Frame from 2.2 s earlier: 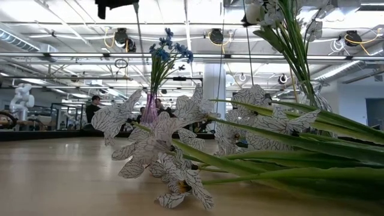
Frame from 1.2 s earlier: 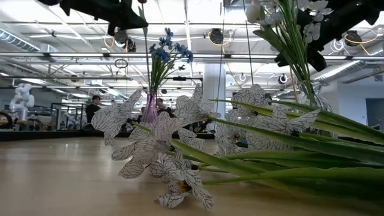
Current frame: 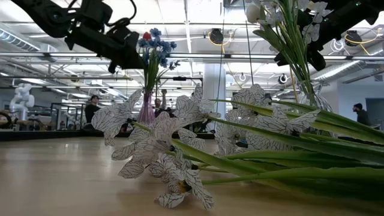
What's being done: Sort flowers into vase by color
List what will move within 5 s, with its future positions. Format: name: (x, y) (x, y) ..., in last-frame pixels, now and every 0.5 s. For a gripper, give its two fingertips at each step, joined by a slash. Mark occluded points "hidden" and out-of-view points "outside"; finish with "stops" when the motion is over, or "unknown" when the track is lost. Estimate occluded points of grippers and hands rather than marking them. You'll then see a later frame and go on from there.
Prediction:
robot's left gripper: (147, 66)/(148, 65) (149, 69)/(149, 68) (149, 68)/(150, 68) (149, 67)/(151, 66) (146, 61)/(149, 57) (136, 43)/(139, 39) (135, 33)/(138, 27) (133, 34)/(135, 27) (124, 50)/(126, 44) (112, 56)/(109, 48) (102, 47)/(95, 36)
robot's right gripper: (274, 61)/(277, 65) (274, 61)/(277, 65) (274, 61)/(277, 65) (274, 61)/(277, 65) (275, 63)/(278, 67) (276, 63)/(278, 67) (291, 26)/(291, 27) outside outside outside outside

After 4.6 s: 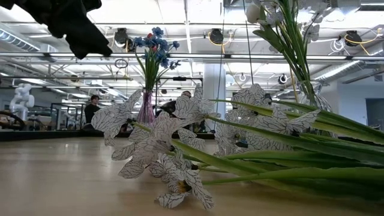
white veined flower bunch: (246, 147) (246, 147) (251, 145) (255, 143) (259, 138) hidden hidden hidden (339, 15) (347, 17) hidden
robot's left gripper: (111, 53)/(107, 44) (100, 46)/(93, 34) (93, 46)/(85, 34) (94, 47)/(85, 35) (93, 47)/(85, 35) (90, 46)/(80, 33) (91, 44)/(81, 31) (98, 43)/(90, 30) (110, 33)/(105, 20) (118, 28)/(115, 16) (119, 29)/(117, 17)

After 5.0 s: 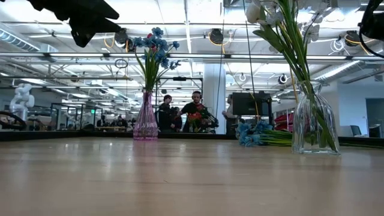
white veined flower bunch: hidden hidden hidden hidden hidden (307, 25) (303, 35) (303, 45) (304, 54) (305, 59) (304, 60)
robot's right gripper: outside outside outside outside outside outside outside (299, 16)/(299, 16) (300, 33)/(300, 34) (300, 40)/(298, 42) (302, 36)/(297, 46)

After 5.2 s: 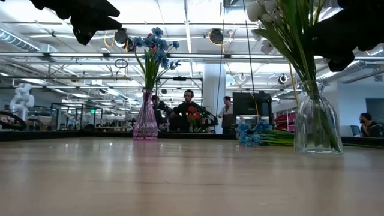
blue flower bunch: (288, 136) (288, 136) (288, 136) (288, 136) (288, 136) (288, 136) (288, 136) (288, 136) (287, 136) (291, 136) (301, 121)
robot's right gripper: (303, 36)/(297, 48) (315, 25)/(304, 43) (321, 29)/(312, 42) (334, 54)/(327, 61) (346, 51)/(346, 52) (356, 70)/(356, 70) (358, 111)/(358, 112) (343, 125)/(344, 124) (349, 147)/(350, 144) (357, 152)/(357, 152) (353, 129)/(353, 129)

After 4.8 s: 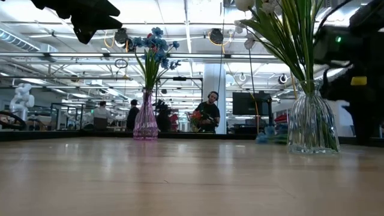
blue flower bunch: (305, 136) (295, 99) (285, 41) hidden hidden hidden hidden hidden (145, 3) (148, 3) (151, 4)
robot's left gripper: (121, 25)/(118, 14) (121, 24)/(118, 12) (122, 21)/(119, 9) (128, 5)/outside outside outside outside outside outside outside outside
robot's right gripper: (366, 144)/(366, 144) (338, 105)/(338, 105) (313, 52)/(313, 52) (283, 2)/(283, 2) outside outside outside outside outside outside outside

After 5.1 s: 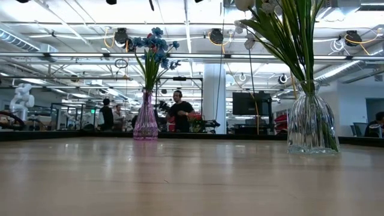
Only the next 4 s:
blue flower bunch: (151, 4) (138, 7) (125, 9) (117, 11) (118, 11) (118, 15) (117, 21) (121, 24) (129, 32)
robot's left gripper: outside outside outside outside outside outside (117, 9)/(117, 9) (124, 22)/(124, 21) (129, 30)/(129, 30)
robot's right gripper: outside outside outside outside (289, 23)/(289, 23) (295, 67)/(295, 67) (304, 78)/(304, 78) (306, 78)/(306, 78) (313, 82)/(313, 82)

